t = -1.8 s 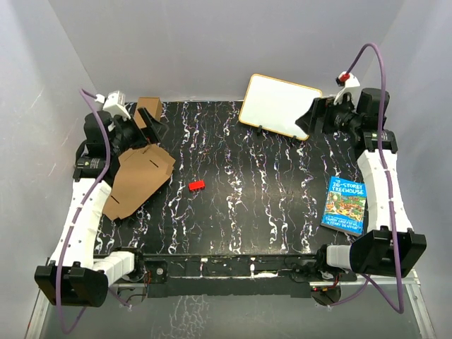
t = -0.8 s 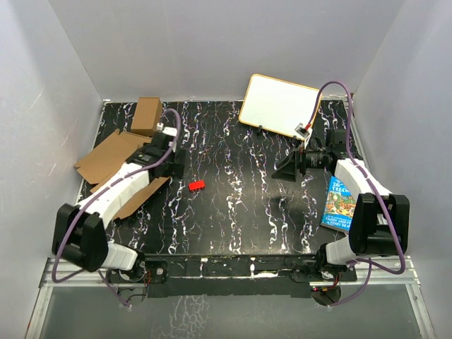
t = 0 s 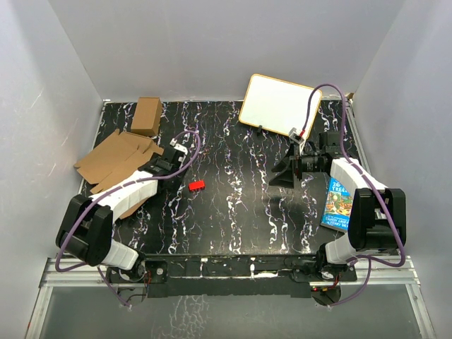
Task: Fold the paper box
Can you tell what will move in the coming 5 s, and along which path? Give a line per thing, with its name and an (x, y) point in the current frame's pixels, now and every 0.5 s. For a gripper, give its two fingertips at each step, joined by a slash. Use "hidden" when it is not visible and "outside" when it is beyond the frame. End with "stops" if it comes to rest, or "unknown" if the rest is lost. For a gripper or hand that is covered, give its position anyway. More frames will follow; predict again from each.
unfolded brown cardboard box: (126, 172) (126, 172) (123, 167) (208, 151) (219, 162) (230, 175) (237, 182) (237, 182) (237, 182) (236, 183) (235, 186)
robot's left gripper: (150, 177)/(168, 185) (148, 183)/(161, 189) (150, 171)/(151, 172) (221, 162)/(222, 163) (247, 193)/(263, 212) (224, 176)/(245, 185) (195, 169)/(216, 171) (187, 168)/(203, 162) (192, 164)/(200, 158) (197, 159)/(201, 157) (205, 157)/(205, 157)
robot's right gripper: (269, 181)/(271, 169) (268, 184)/(270, 171) (265, 186)/(266, 173) (274, 175)/(283, 164) (292, 160)/(308, 155) (284, 169)/(293, 163) (283, 172)/(291, 165) stops

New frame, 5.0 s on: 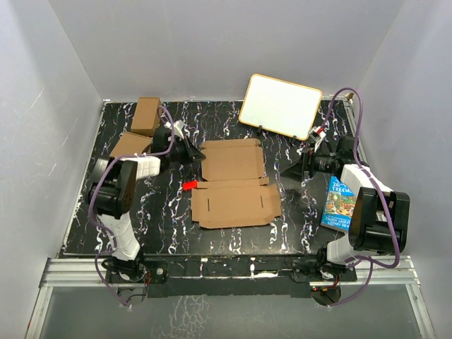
unfolded brown cardboard box: (234, 186) (243, 192) (246, 200) (248, 201) (248, 198) (251, 198) (252, 201) stops
robot's left gripper: (205, 157)/(206, 156) (210, 162)/(210, 162) (213, 170)/(214, 170) (214, 170)/(215, 170) (213, 170)/(214, 171) (201, 157)/(212, 165) (210, 156)/(218, 164) (224, 164)/(226, 168) (224, 168)/(226, 172) stops
robot's right gripper: (281, 173)/(289, 166) (278, 174)/(285, 166) (268, 181)/(274, 172) (267, 180)/(268, 175) (267, 180)/(267, 179) (270, 177)/(270, 176) (270, 181)/(270, 180) stops

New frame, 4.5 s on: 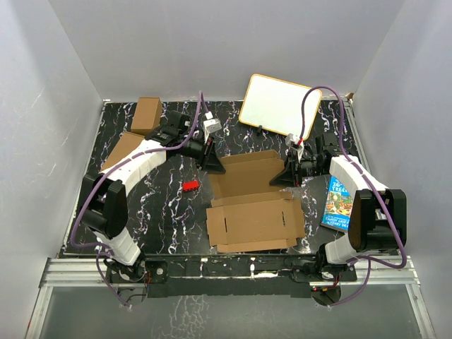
unfolded brown cardboard box: (252, 203) (253, 202) (250, 197) (244, 188) (240, 180) (242, 180) (242, 178) (243, 180) (242, 175) stops
robot's left gripper: (226, 170)/(226, 171) (226, 171)/(226, 171) (218, 174)/(218, 174) (212, 165)/(213, 166) (208, 163)/(208, 163) (209, 163)/(210, 163) (210, 162)/(210, 163) (212, 161)/(212, 162) (207, 158)/(208, 159) stops
robot's right gripper: (269, 182)/(269, 181) (269, 182)/(269, 181) (271, 186)/(273, 171) (279, 182)/(286, 167) (281, 178)/(289, 167) (283, 174)/(288, 167) (284, 171)/(284, 171) (283, 170)/(286, 163) (289, 150)/(294, 137) (283, 154)/(284, 149) (278, 160)/(278, 154)

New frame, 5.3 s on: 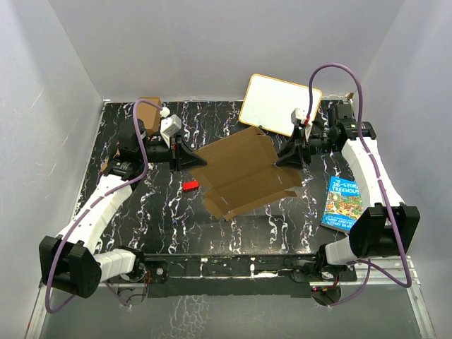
unfolded brown cardboard box: (243, 173) (243, 173) (242, 174) (242, 175) (240, 177) (241, 180) (240, 180) (240, 182) (237, 185) (231, 182) (226, 179)
robot's left gripper: (207, 161)/(207, 162) (207, 161)/(207, 162) (208, 161)/(208, 162) (208, 162)/(208, 162) (208, 161)/(208, 162) (208, 162)/(208, 163) (208, 162)/(208, 163) (208, 162)/(208, 163) (205, 164)/(205, 164) (197, 161)/(198, 162) (192, 162)/(192, 163)
robot's right gripper: (275, 163)/(276, 155) (272, 167)/(273, 158) (271, 170)/(271, 161) (271, 173)/(270, 163) (269, 176)/(268, 167) (268, 173)/(268, 171) (268, 179)/(267, 174) (267, 179)/(267, 177) (272, 182)/(271, 167) (291, 172)/(297, 166) (289, 177)/(293, 178)

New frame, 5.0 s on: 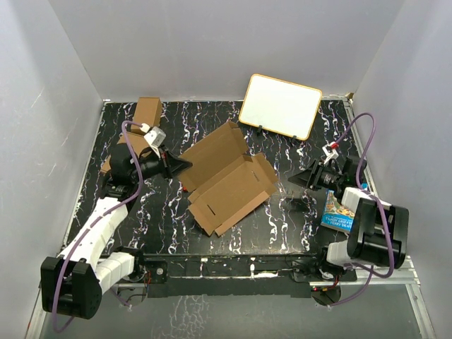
robot's right gripper: (289, 178)/(292, 179) (283, 182)/(285, 185) (282, 176)/(284, 179) (283, 169)/(285, 172) (279, 171)/(280, 174) (274, 174)/(275, 177) (270, 177)/(271, 180) (269, 178)/(270, 180) stops

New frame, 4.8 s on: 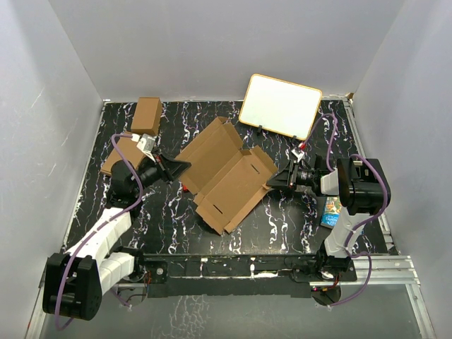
unfolded brown cardboard box: (225, 177) (223, 170) (222, 173) (227, 188) (230, 196) (231, 202) (229, 200) (230, 187) (230, 179) (237, 150) (244, 125)
robot's left gripper: (190, 162)/(191, 163) (191, 157)/(191, 157) (191, 157)/(191, 157) (195, 167)/(196, 167) (201, 167)/(201, 166) (202, 171)/(202, 171) (201, 172)/(201, 172) (202, 160)/(202, 160) (201, 154)/(202, 154) (201, 127)/(201, 127) (212, 126)/(212, 126)
robot's right gripper: (266, 182)/(268, 184) (278, 172)/(282, 169) (290, 173)/(294, 166) (284, 193)/(286, 180) (279, 207)/(278, 188) (273, 219)/(268, 201) (263, 231)/(255, 213) (259, 231)/(253, 218) (252, 200)/(251, 185) (248, 161)/(251, 159) (247, 141)/(249, 141)

